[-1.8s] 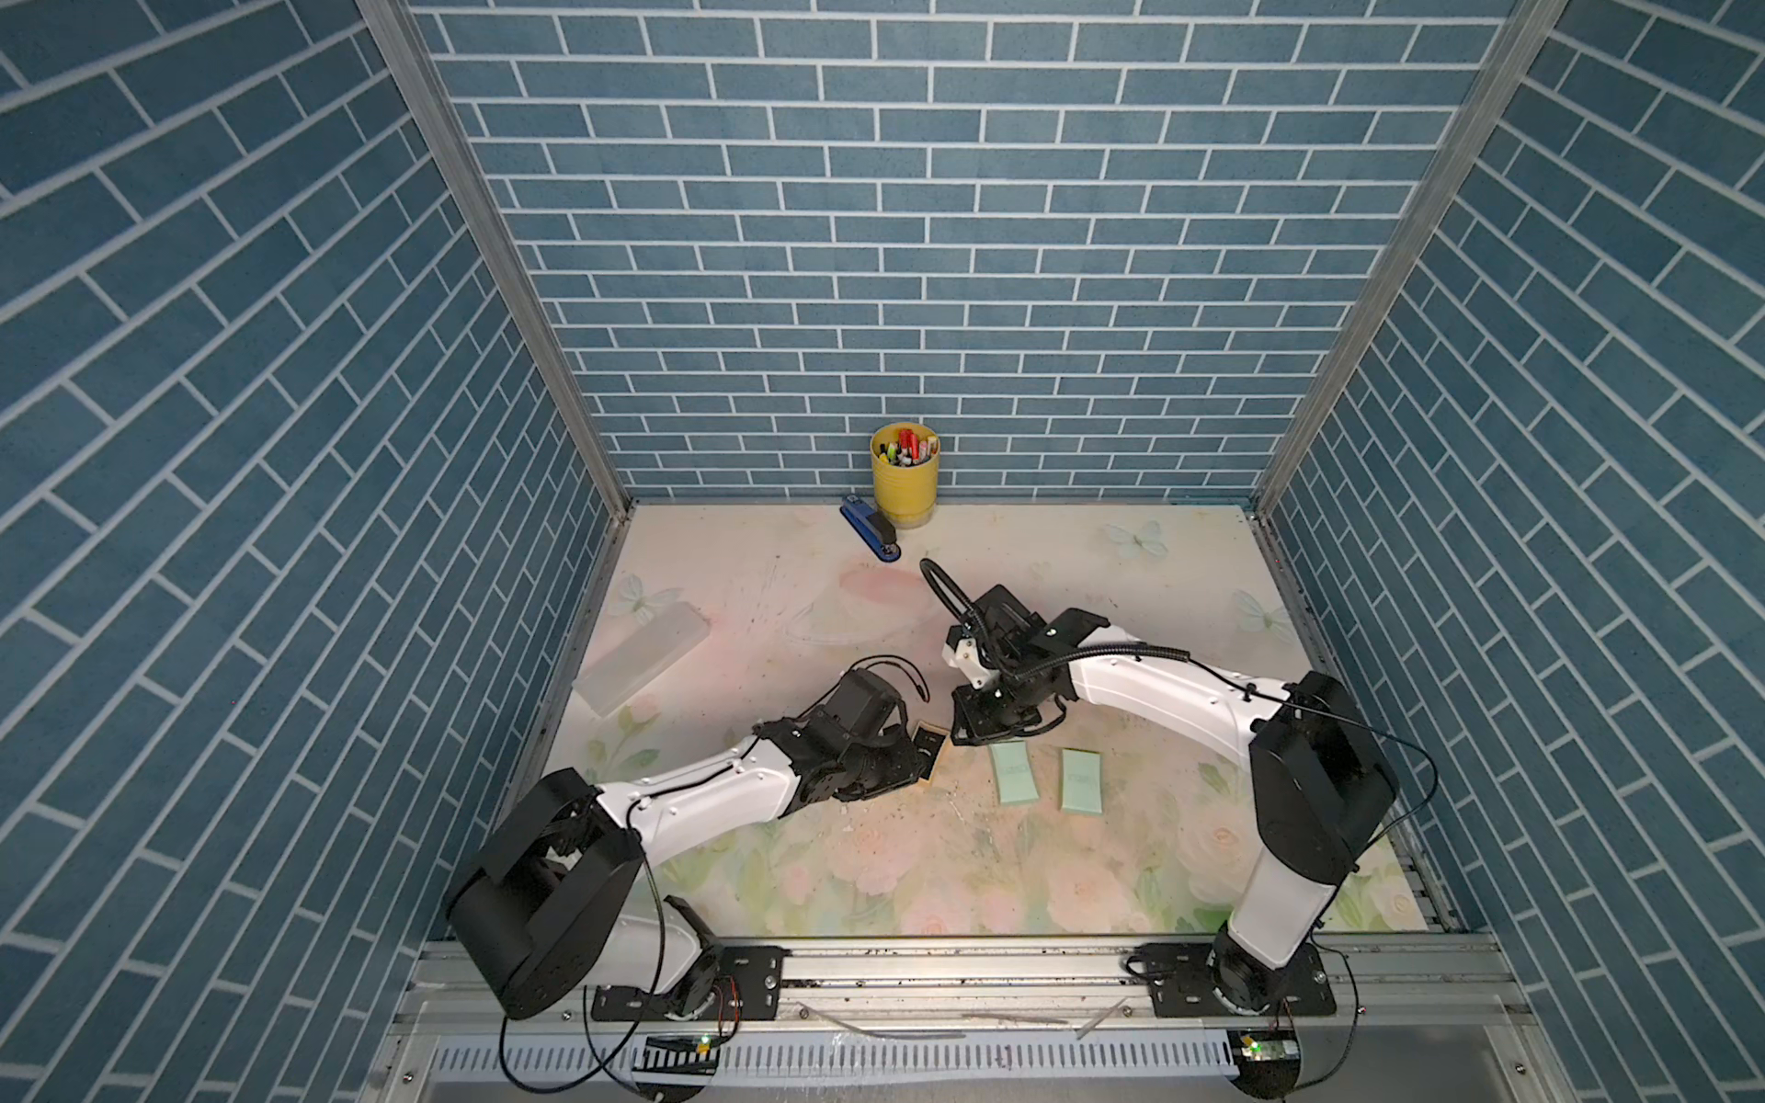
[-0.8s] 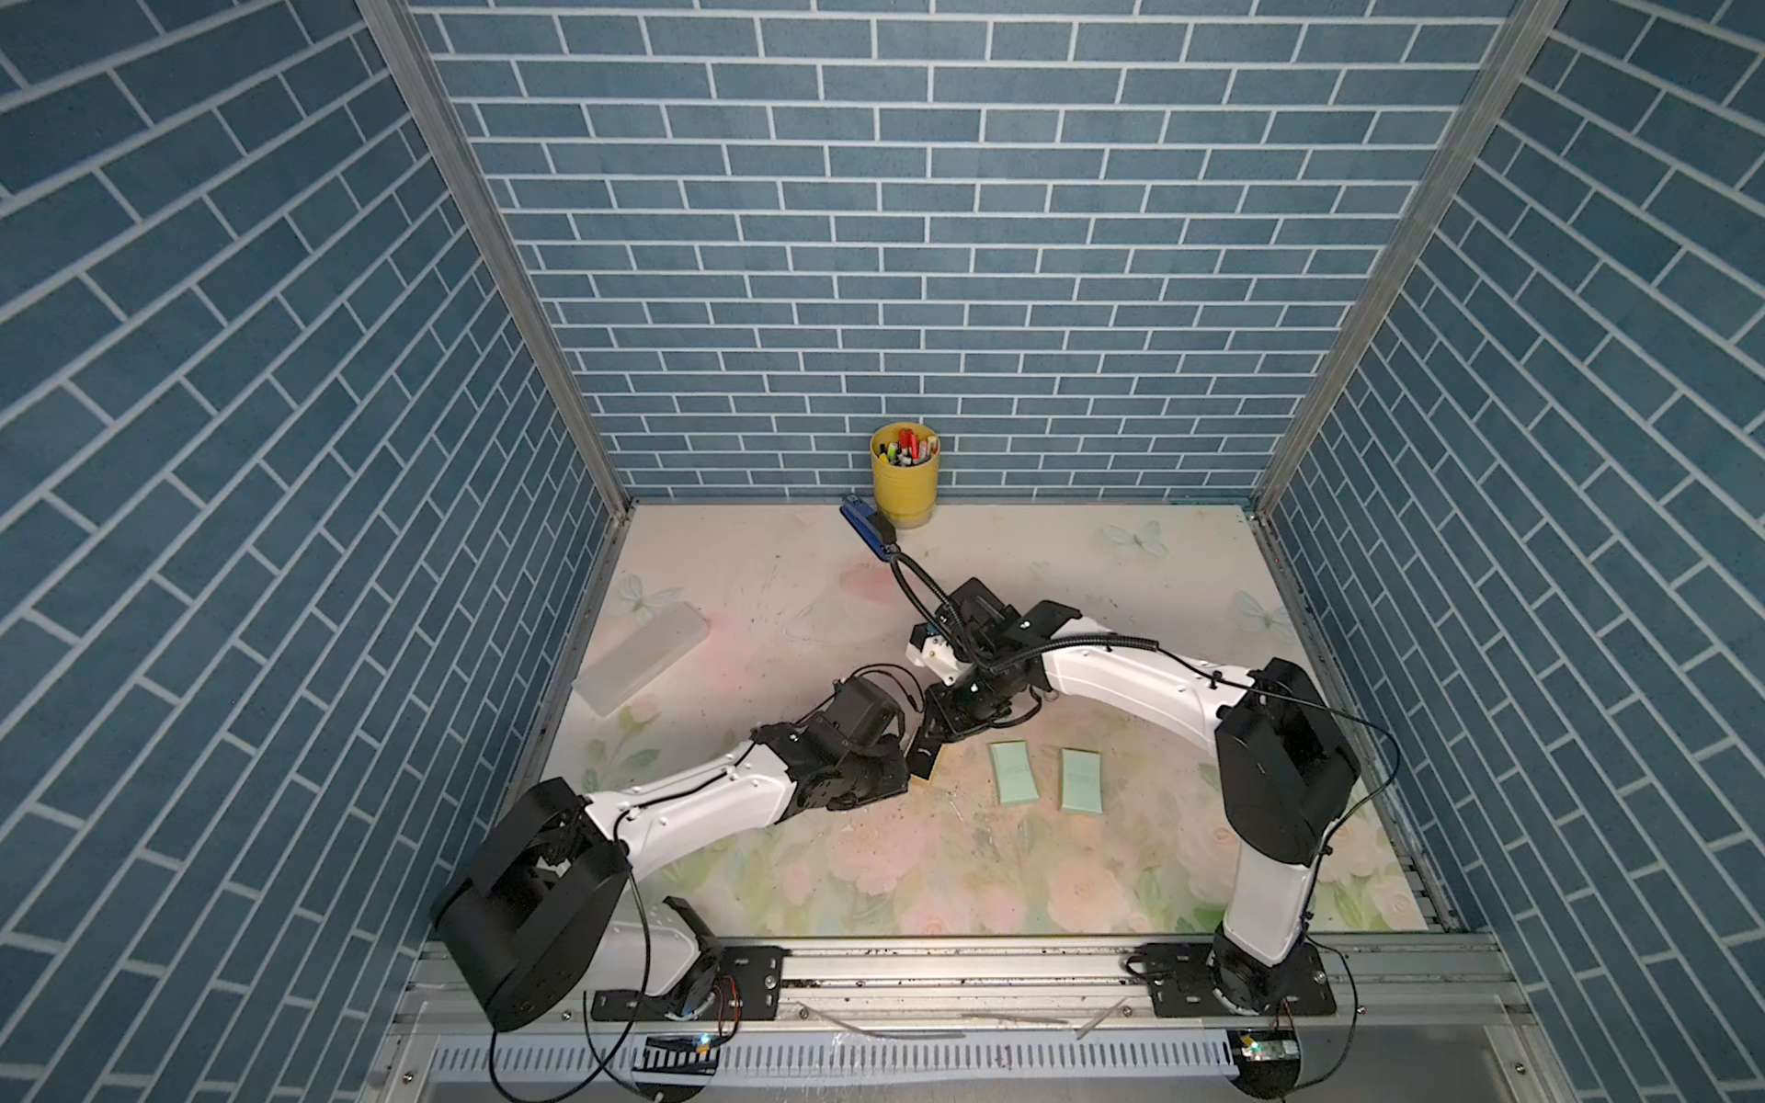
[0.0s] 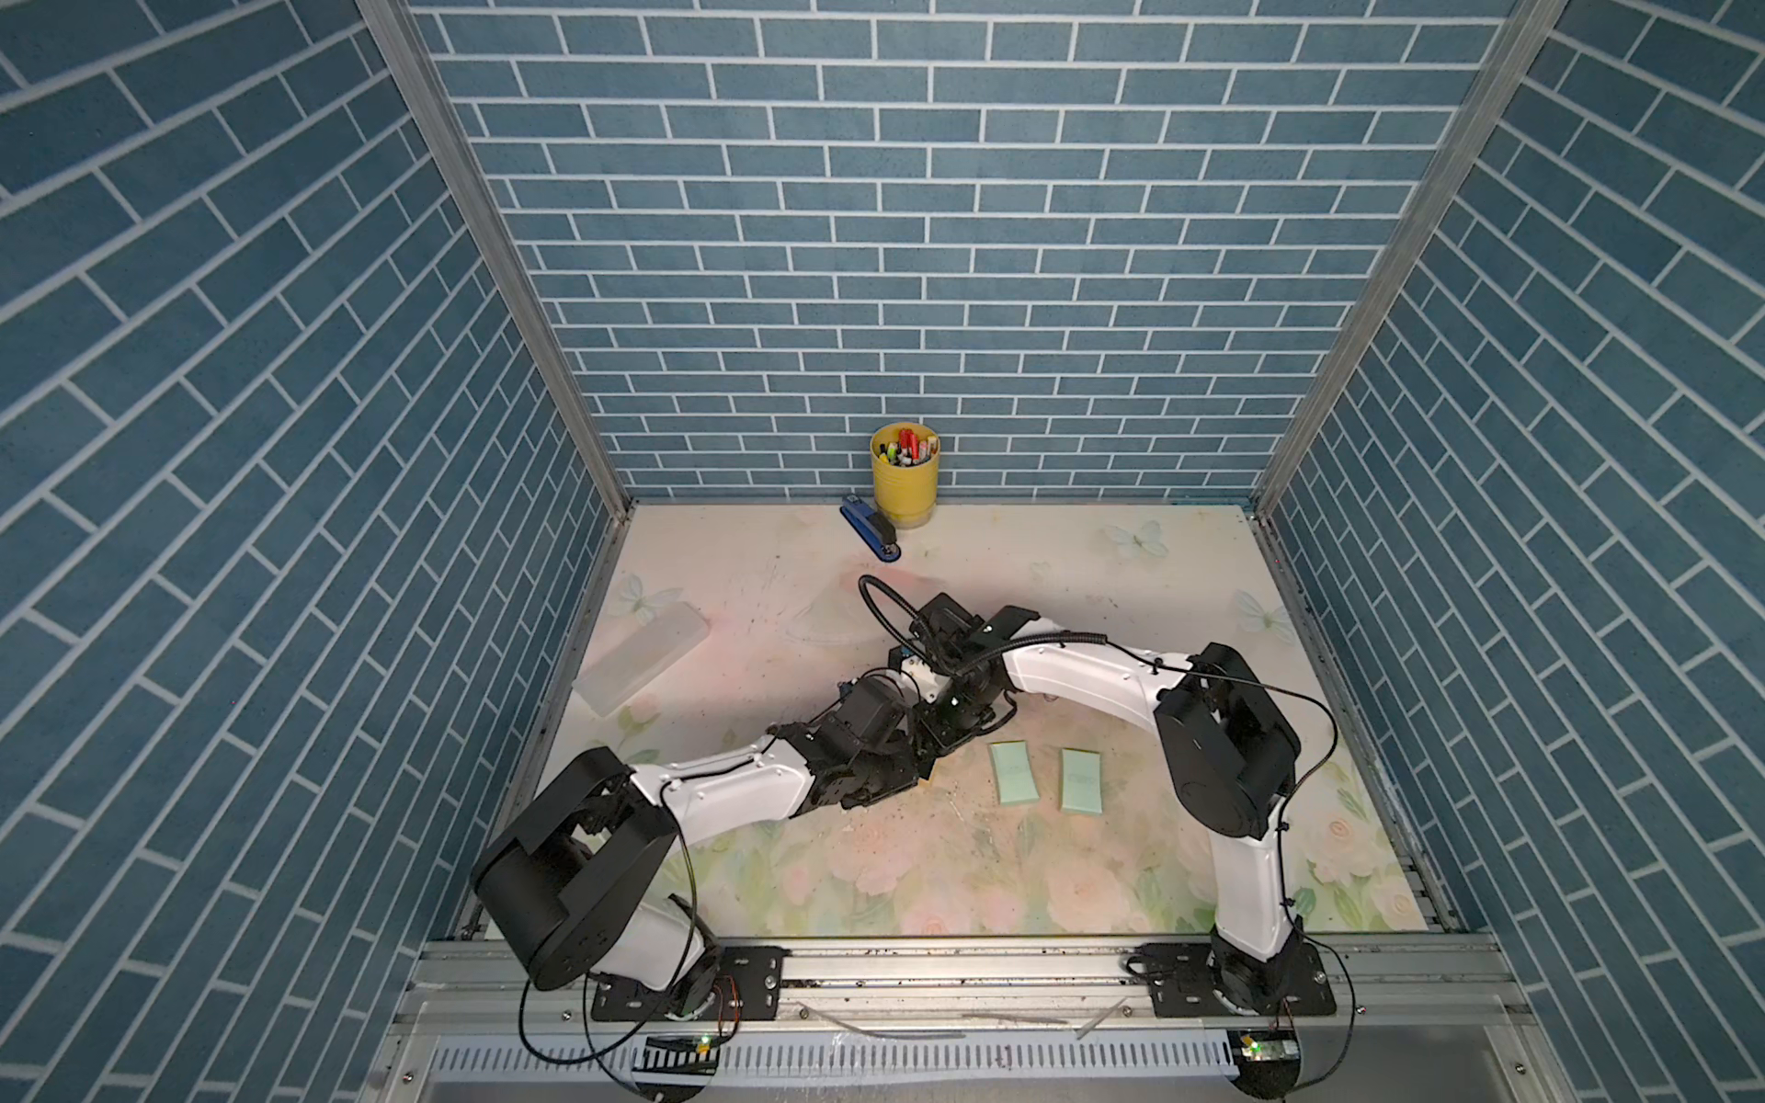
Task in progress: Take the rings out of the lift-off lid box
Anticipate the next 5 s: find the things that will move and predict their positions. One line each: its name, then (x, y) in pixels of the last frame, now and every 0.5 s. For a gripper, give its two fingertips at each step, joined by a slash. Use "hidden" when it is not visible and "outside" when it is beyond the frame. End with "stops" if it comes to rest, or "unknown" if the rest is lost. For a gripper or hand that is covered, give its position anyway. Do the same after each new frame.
robot's right gripper: (917, 759)/(929, 751) (924, 760)/(934, 753) (930, 762)/(932, 760) (935, 747)/(937, 746) (954, 698)/(955, 698) (939, 701)/(943, 701) (953, 697)/(964, 694) (959, 753)/(971, 746) (958, 764)/(969, 757) stops

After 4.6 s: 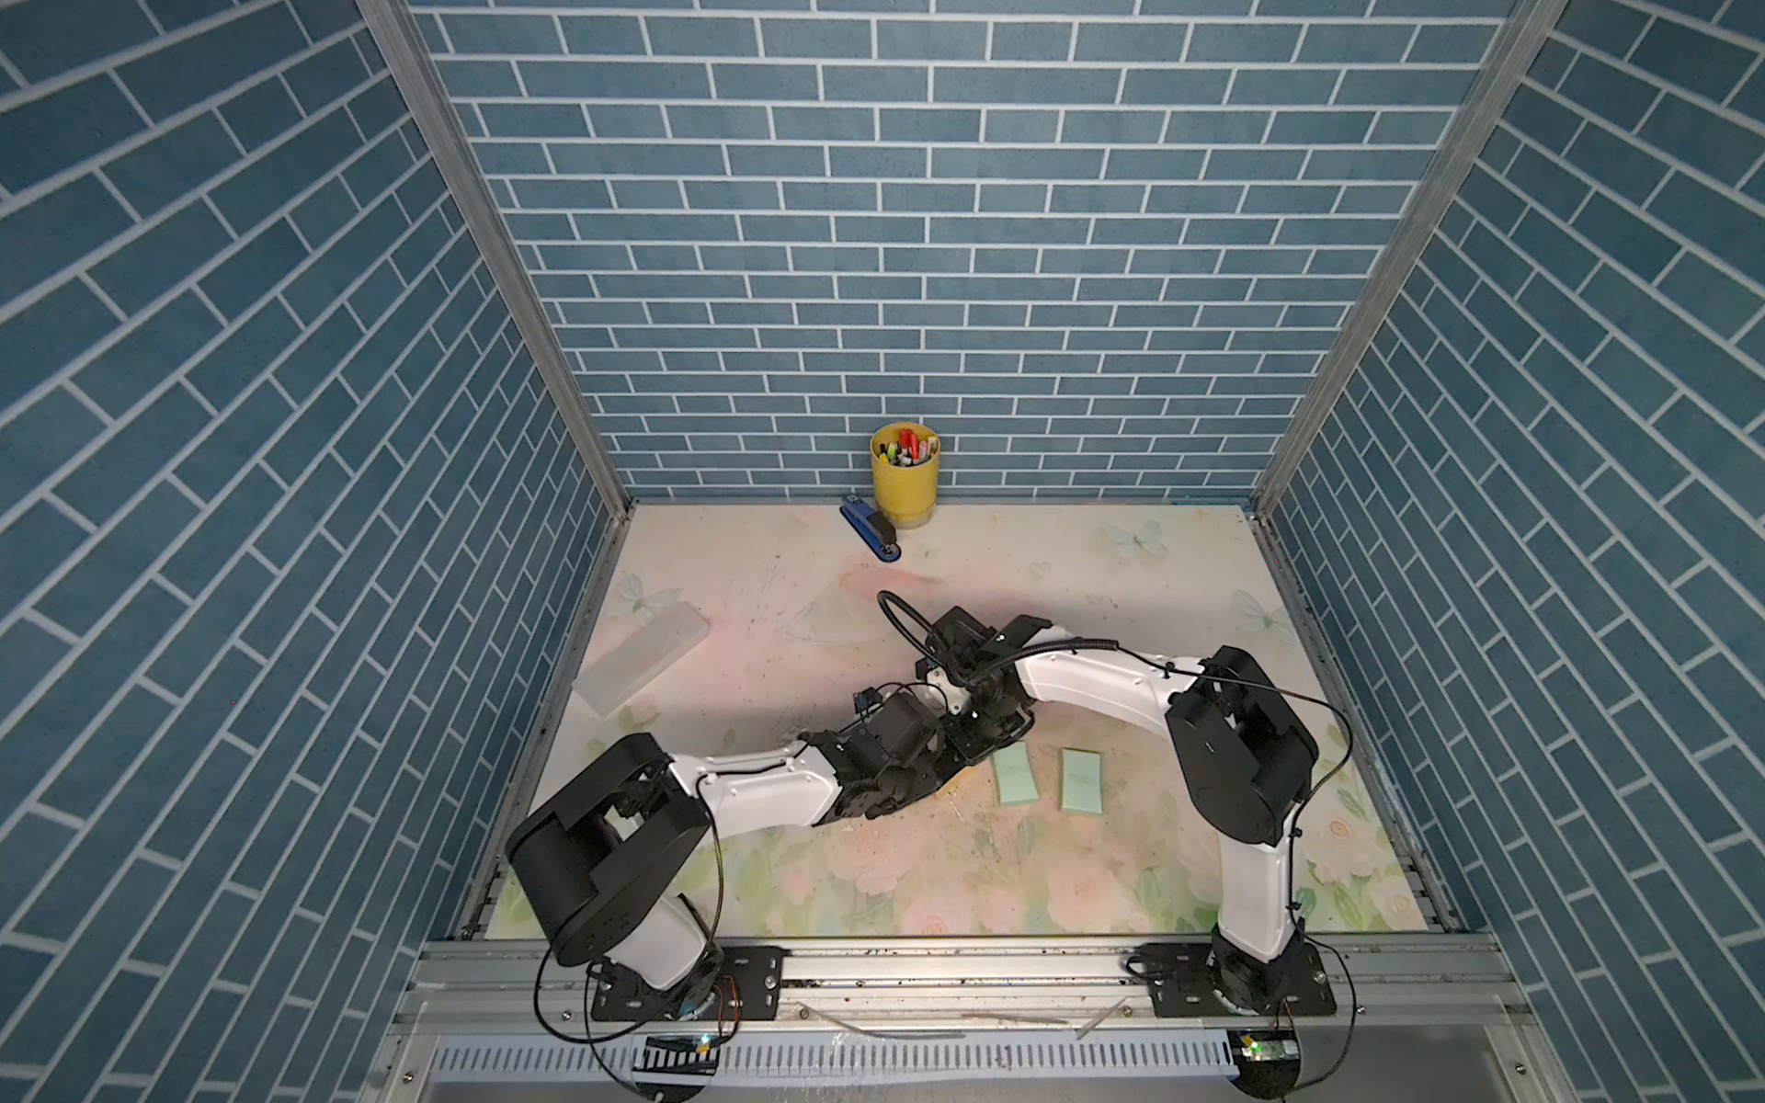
robot's left gripper: (917, 782)/(931, 775) (915, 783)/(929, 775) (907, 784)/(921, 777) (903, 779)/(924, 769) (894, 763)/(921, 756) (905, 753)/(929, 748) (899, 739)/(916, 736) (909, 756)/(920, 755) (922, 790)/(934, 786) stops
robot's right gripper: (955, 764)/(965, 758) (958, 759)/(961, 757) (953, 743)/(955, 742) (961, 712)/(963, 712) (958, 706)/(960, 706) (969, 708)/(972, 708) (973, 711)/(988, 710) (983, 756)/(996, 754) (1000, 764)/(1029, 759) (997, 780)/(1039, 770) (997, 782)/(1033, 773)

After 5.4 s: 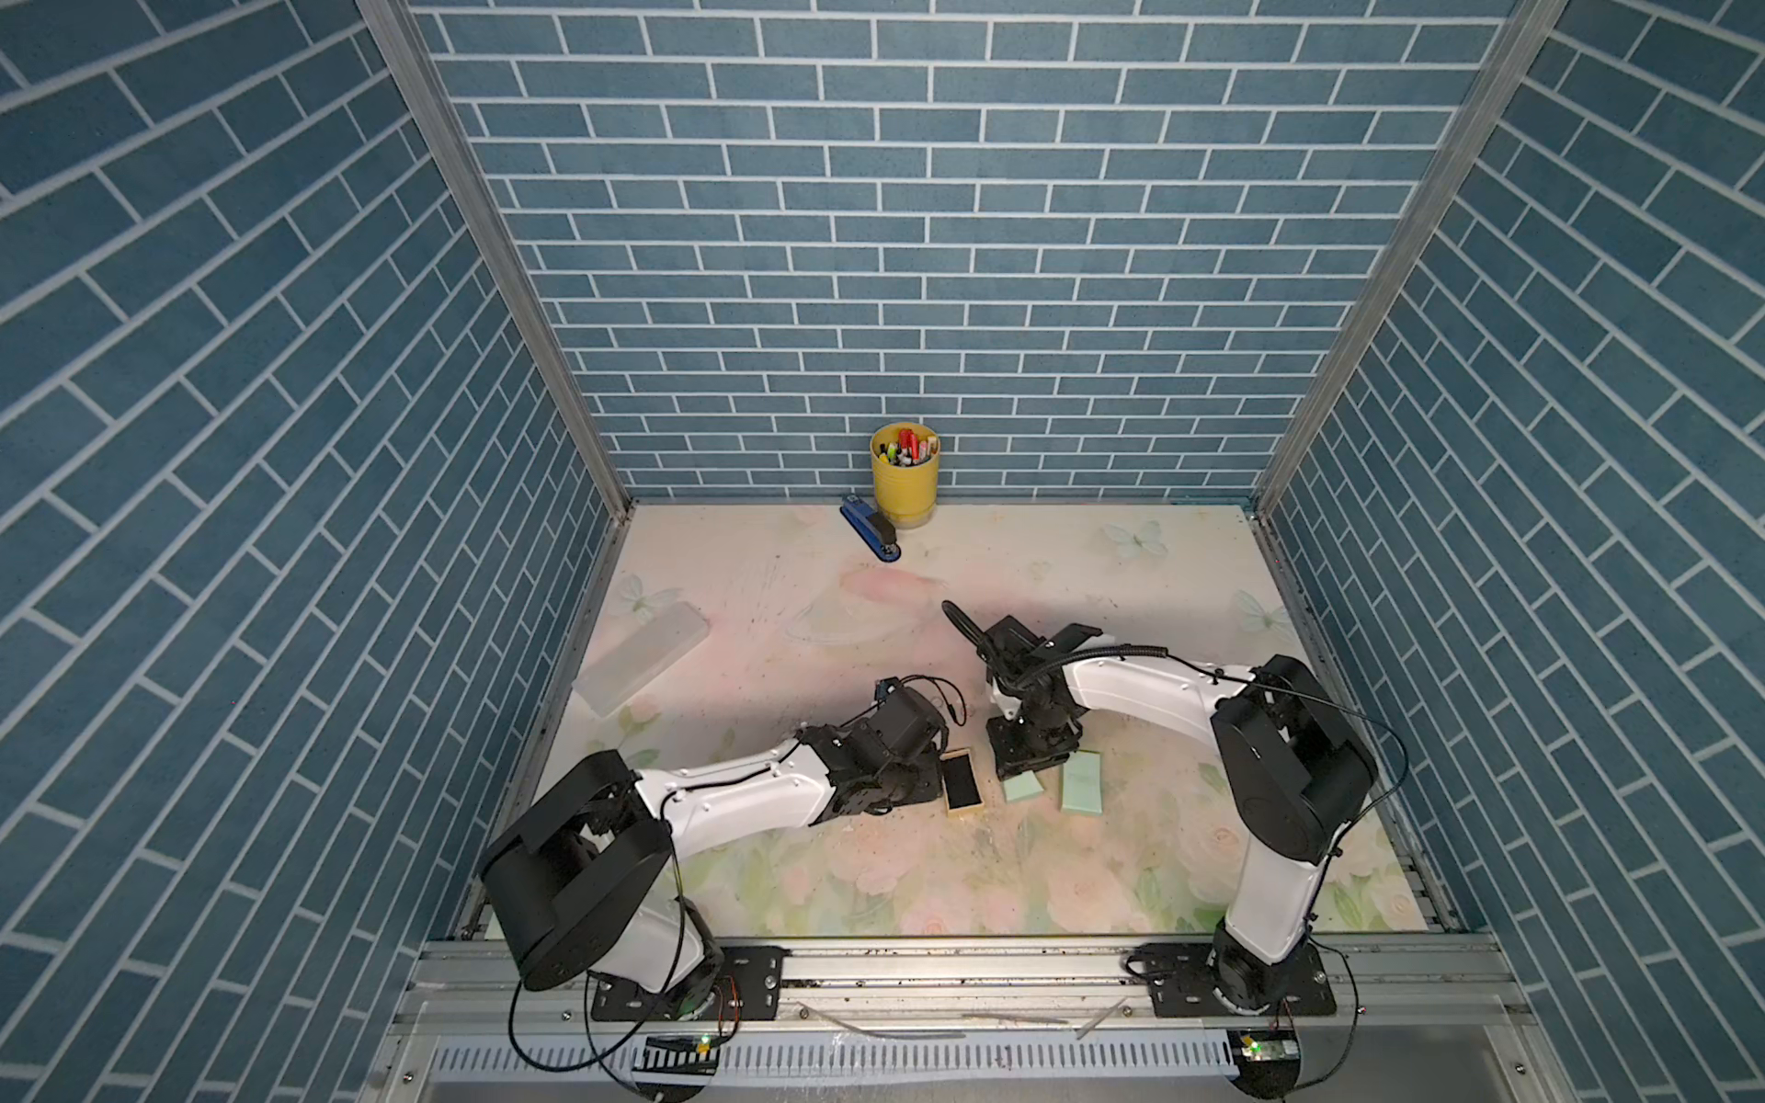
mint green box lid: (1018, 772) (998, 764) (978, 771) (971, 774) stops
robot's right gripper: (1002, 777)/(1027, 771) (984, 768)/(1009, 763) (958, 770)/(984, 766) (954, 779)/(981, 775) (952, 782)/(979, 779) (947, 784)/(975, 781) (941, 781)/(973, 779) (941, 780)/(982, 778) (959, 773)/(981, 772) (969, 781)/(983, 781) (971, 782)/(992, 782)

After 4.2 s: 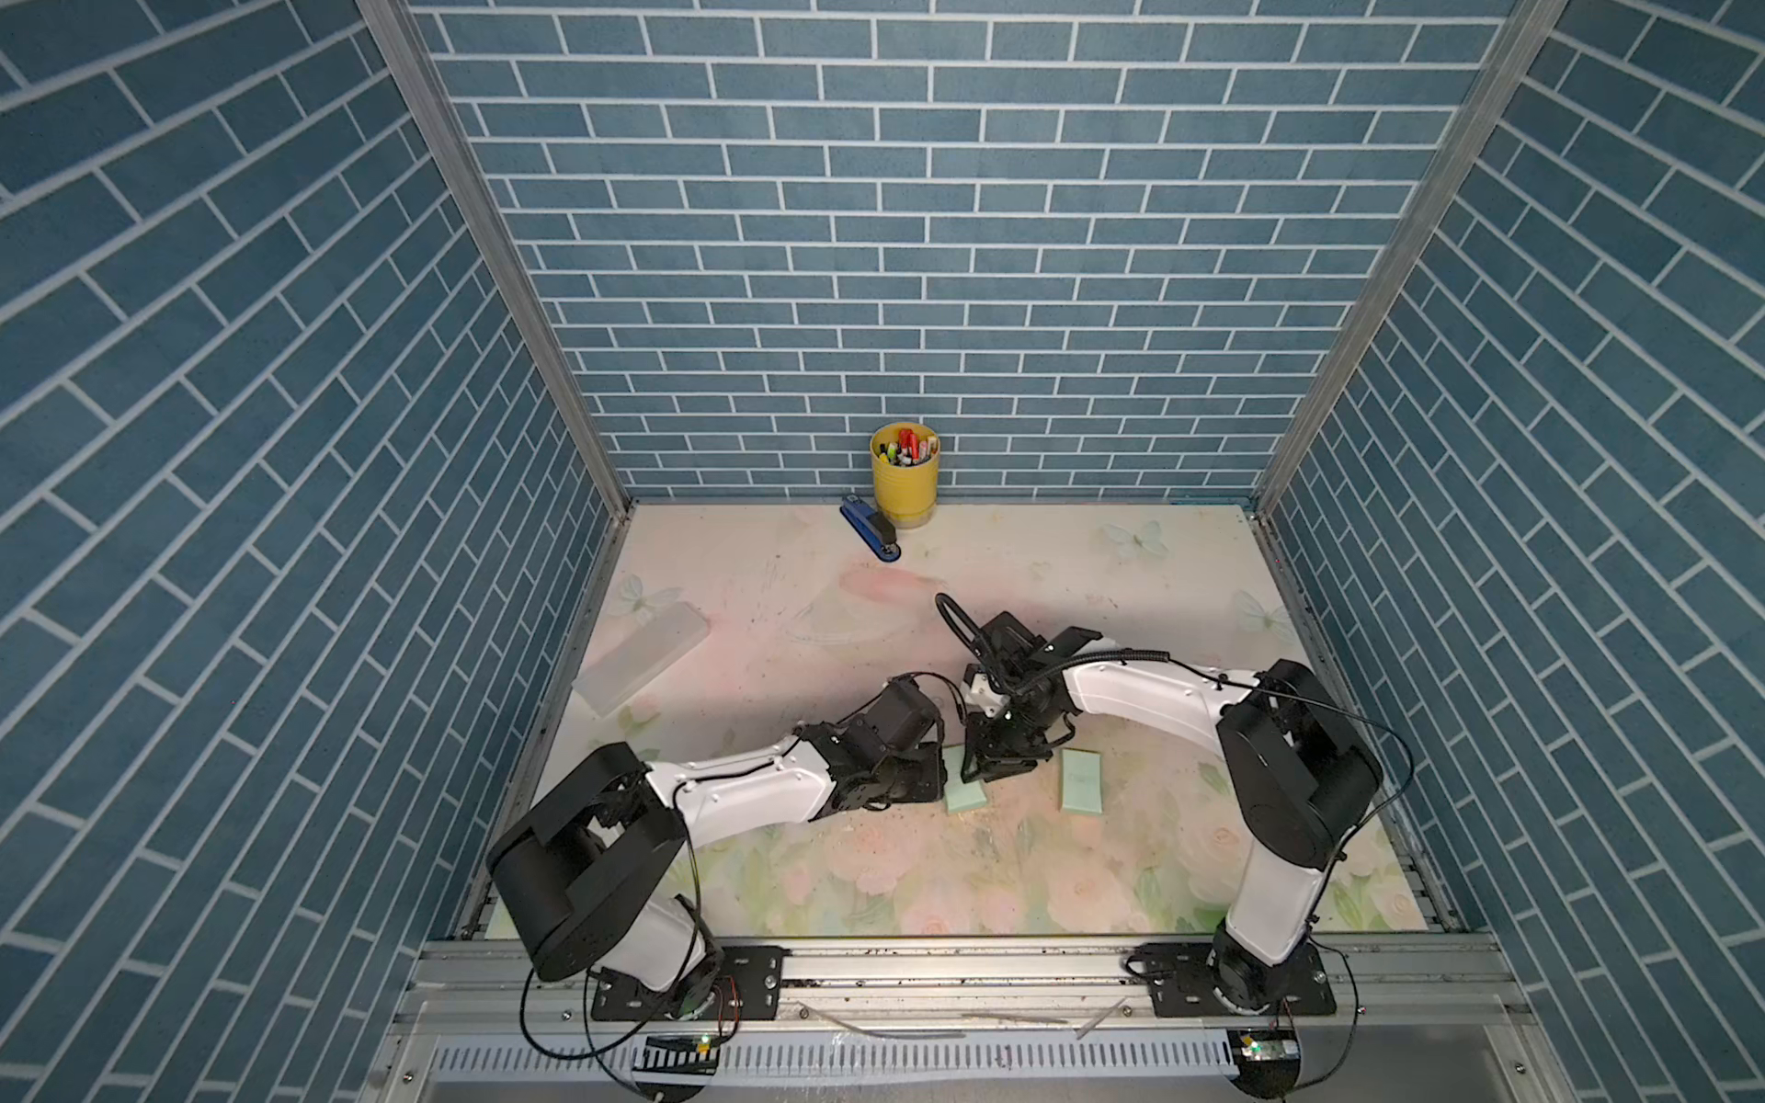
robot's left gripper: (929, 778)/(945, 777) (941, 776)/(953, 775) (931, 774)/(955, 770) (881, 725)/(918, 722) (821, 723)/(863, 725) (835, 737)/(874, 740) (851, 754)/(886, 747) (828, 777)/(866, 765) (853, 782)/(887, 770) (847, 783)/(883, 769) (764, 759)/(806, 742)
robot's right gripper: (966, 778)/(984, 778) (969, 783)/(982, 784) (967, 766)/(991, 765) (958, 731)/(987, 728) (951, 718)/(981, 714) (934, 719)/(962, 716) (926, 722)/(953, 719) (920, 733)/(948, 729) (916, 734)/(944, 730) (906, 730)/(939, 721) (858, 758)/(899, 730)

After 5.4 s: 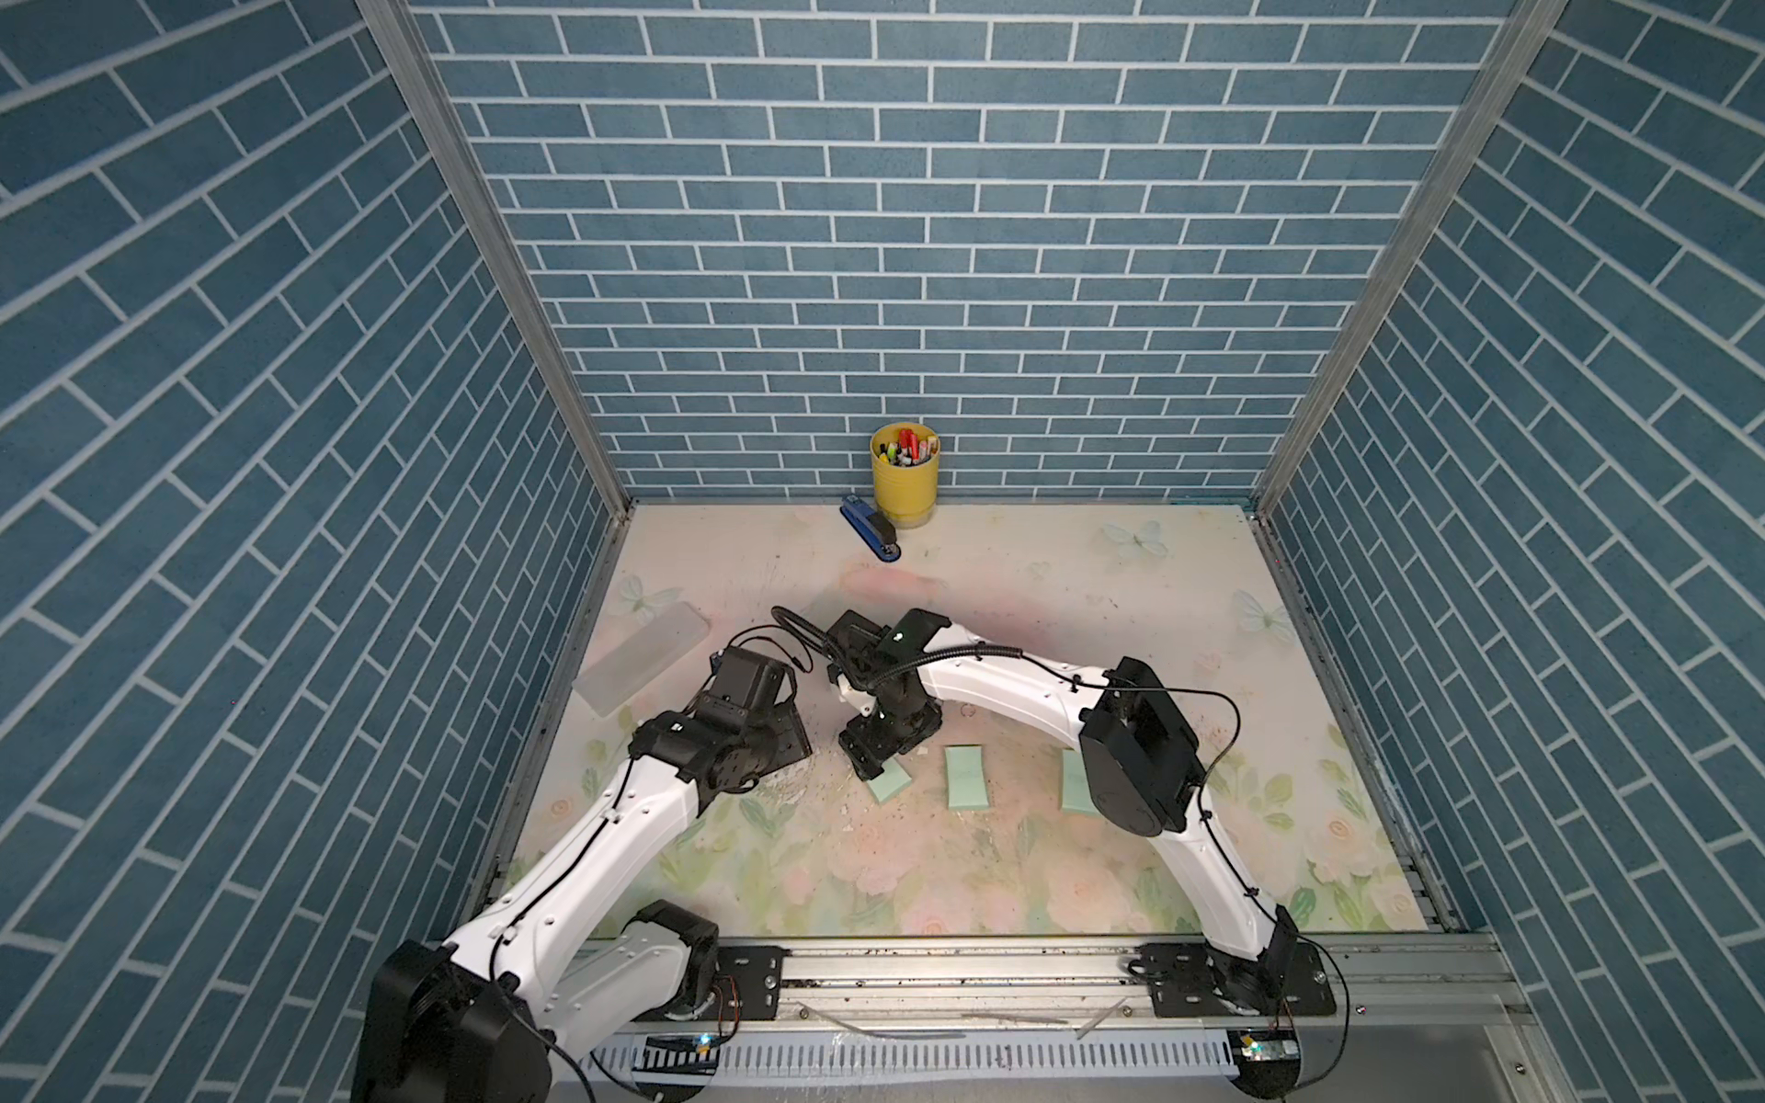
mint green box lid: (880, 772) (880, 772) (882, 769) (885, 769) (887, 730) (881, 683) (876, 657) stops
robot's left gripper: (759, 751)/(800, 734) (752, 764)/(793, 744) (751, 767)/(792, 748) (751, 769)/(792, 749) (755, 766)/(795, 747) (813, 713)/(843, 699) (856, 685)/(870, 675) (860, 668)/(868, 660) stops
robot's right gripper: (862, 777)/(901, 746) (853, 775)/(892, 744) (858, 776)/(892, 748) (857, 766)/(882, 746) (852, 749)/(878, 733) (873, 665)/(893, 667) (871, 630)/(882, 640) stops

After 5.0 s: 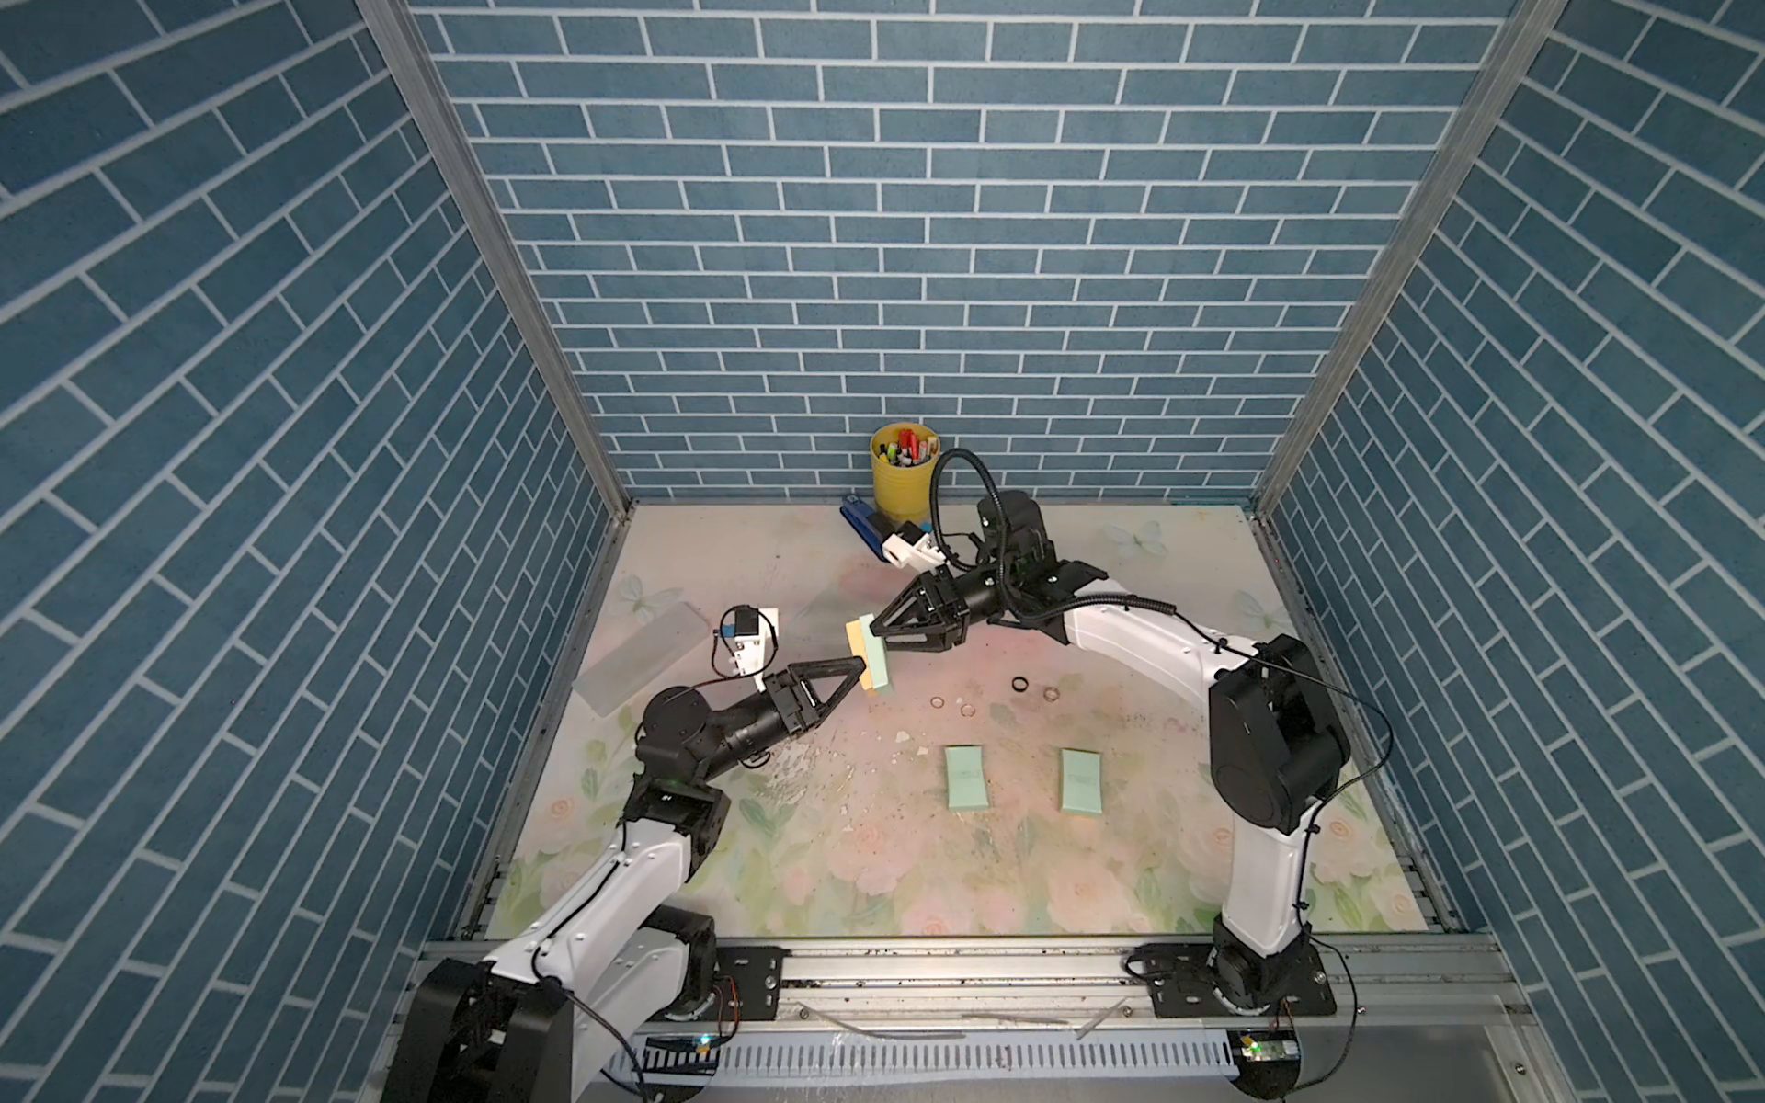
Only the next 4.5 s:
mint green box lid: (874, 651) (898, 651) (917, 672) (911, 710) (889, 721) hidden (888, 722) (888, 722) (888, 722) hidden
tan box base with black insert: (863, 654) (872, 712) (889, 768) (907, 800) (907, 800) (907, 800) (909, 800) (897, 798) (875, 796) (853, 792)
robot's left gripper: (859, 670)/(863, 664) (854, 675)/(858, 668) (841, 689)/(850, 679) (810, 733)/(831, 718) (824, 782)/(855, 774) (865, 782)/(894, 787) (874, 789)/(899, 798) (884, 789)/(897, 793) (853, 796)/(857, 797) (826, 790)/(841, 792)
robot's right gripper: (874, 627)/(876, 642) (890, 620)/(894, 633) (905, 649)/(918, 660) (893, 688)/(913, 693) (879, 700)/(910, 699) (917, 670)/(950, 665) (929, 681)/(961, 677) (931, 682)/(961, 679) (926, 682)/(955, 679) (882, 737)/(898, 729)

